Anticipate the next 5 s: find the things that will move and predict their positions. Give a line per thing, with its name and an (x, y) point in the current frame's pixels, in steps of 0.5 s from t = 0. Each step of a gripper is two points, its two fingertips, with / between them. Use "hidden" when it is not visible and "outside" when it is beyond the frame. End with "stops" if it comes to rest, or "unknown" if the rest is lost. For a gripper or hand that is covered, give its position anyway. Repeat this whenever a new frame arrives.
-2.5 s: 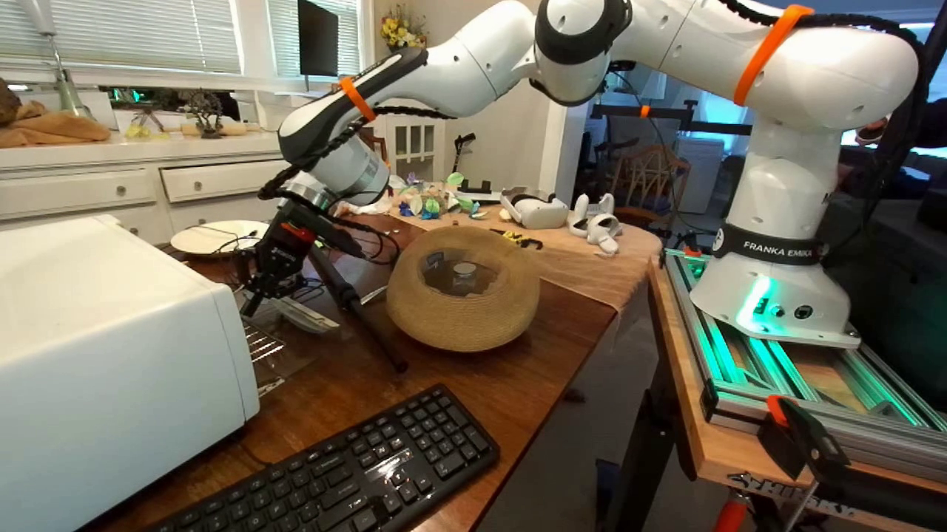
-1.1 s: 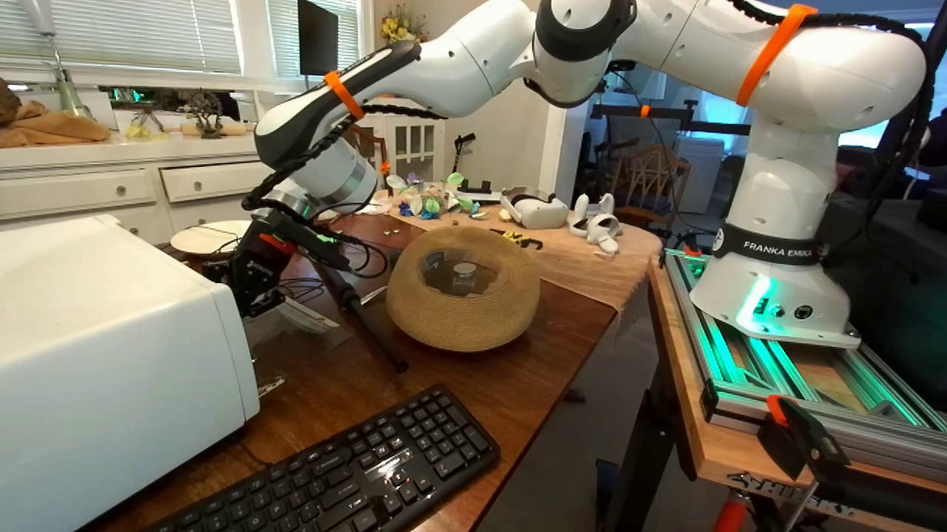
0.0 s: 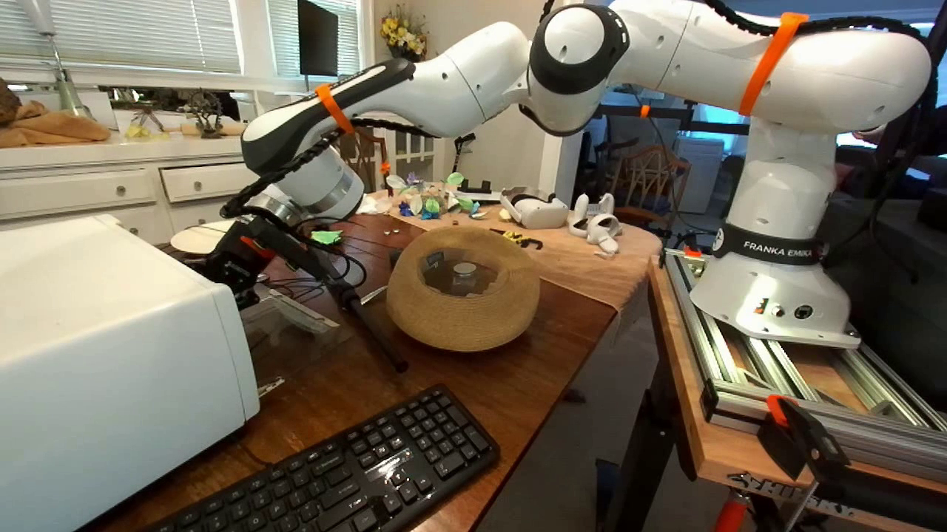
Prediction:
gripper: (186, 336)/(186, 335) (220, 292)/(220, 292) (282, 251)/(281, 251) (354, 245)/(354, 245) (347, 245)/(346, 245) (334, 241)/(333, 241) (336, 241)/(326, 240) (343, 257)/(308, 256) (345, 265)/(303, 266) (348, 273)/(308, 276) (344, 276)/(319, 278)

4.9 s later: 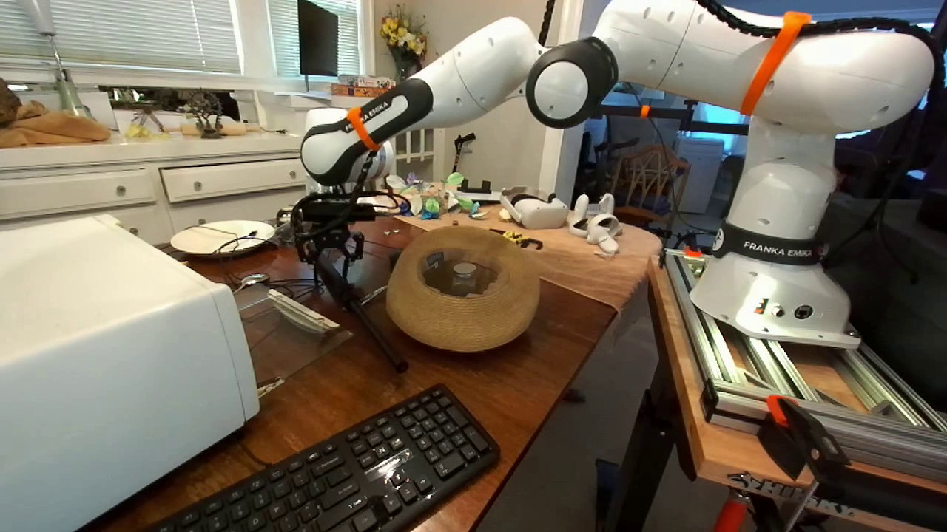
black telescopic pole: (354, 306) (340, 309) (330, 306) (314, 275) (299, 238) (295, 211) (313, 201) (337, 198) (315, 177) (332, 185) (347, 192)
gripper: (345, 276)/(318, 279) (335, 276)/(322, 277) (324, 267)/(311, 268) (299, 222)/(285, 222) (285, 168)/(271, 167) (293, 132)/(279, 130) (331, 116)/(318, 114) (368, 118)/(355, 114) (359, 95)/(346, 87) (364, 102)/(352, 95) (389, 109)/(378, 102)

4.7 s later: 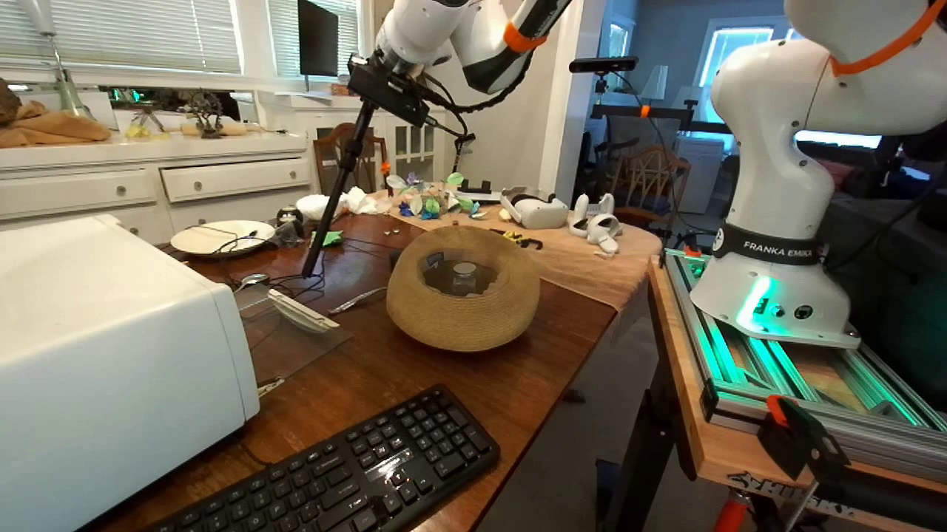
black telescopic pole: (337, 188) (349, 195) (351, 204) (350, 211) (343, 217) (333, 220) (324, 220) (315, 221) (293, 207) (320, 206) (346, 206)
gripper: (375, 106)/(363, 99) (391, 114)/(379, 108) (398, 131)/(386, 125) (399, 144)/(388, 137) (400, 149)/(389, 142) (385, 151)/(375, 144) (377, 154)/(365, 147) (374, 159)/(363, 151) (364, 146)/(354, 137) (374, 138)/(364, 129) (414, 143)/(404, 136)

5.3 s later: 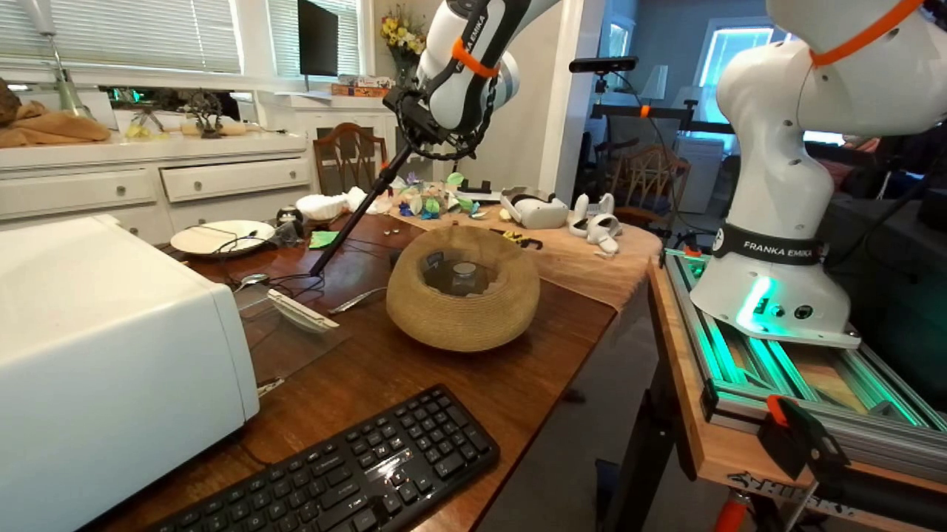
black telescopic pole: (364, 205) (357, 197) (350, 188) (348, 184) (361, 194) (387, 222) (370, 231) (353, 233) (343, 235) (338, 237) (335, 221)
gripper: (418, 147)/(408, 140) (415, 164)/(406, 157) (419, 158)/(411, 150) (415, 158)/(408, 150) (424, 165)/(416, 157) (439, 188)/(431, 182) (417, 197)/(408, 190) (403, 196)/(395, 190) (391, 201)/(382, 195) (384, 210)/(375, 205) (381, 191)/(372, 185)

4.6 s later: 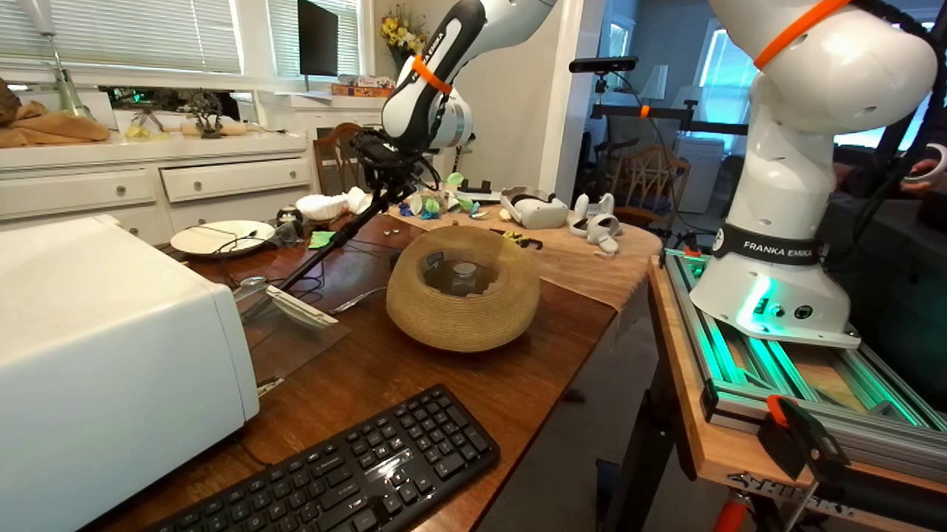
black telescopic pole: (337, 238) (335, 217) (344, 213) (355, 212) (372, 226) (375, 227) (365, 236) (360, 245) (364, 248) (375, 251) (379, 253)
gripper: (383, 211)/(374, 205) (381, 183)/(371, 177) (381, 164)/(372, 158) (405, 167)/(396, 162) (421, 197)/(413, 192) (416, 207)/(408, 203) (405, 219)/(397, 215) (406, 233)/(398, 230) (406, 211)/(385, 201) (405, 207)/(382, 196) (408, 216)/(384, 207)

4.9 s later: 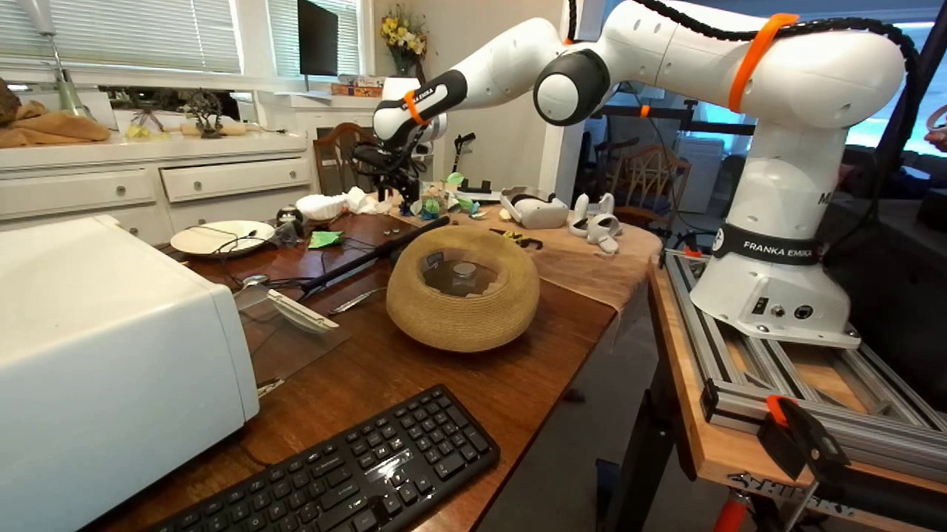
black telescopic pole: (379, 253) (379, 253) (379, 253) (379, 253) (379, 253) (381, 246) (378, 219) (366, 196) (371, 218) (371, 226) (363, 232)
gripper: (406, 211)/(383, 201) (413, 225)/(387, 218) (408, 240)/(381, 237) (406, 251)/(377, 248) (404, 255)/(382, 253) (403, 260)/(394, 259) (397, 235)/(397, 235) (384, 207)/(384, 207) (387, 225)/(387, 225) (389, 232)/(389, 232) (378, 236)/(378, 236)

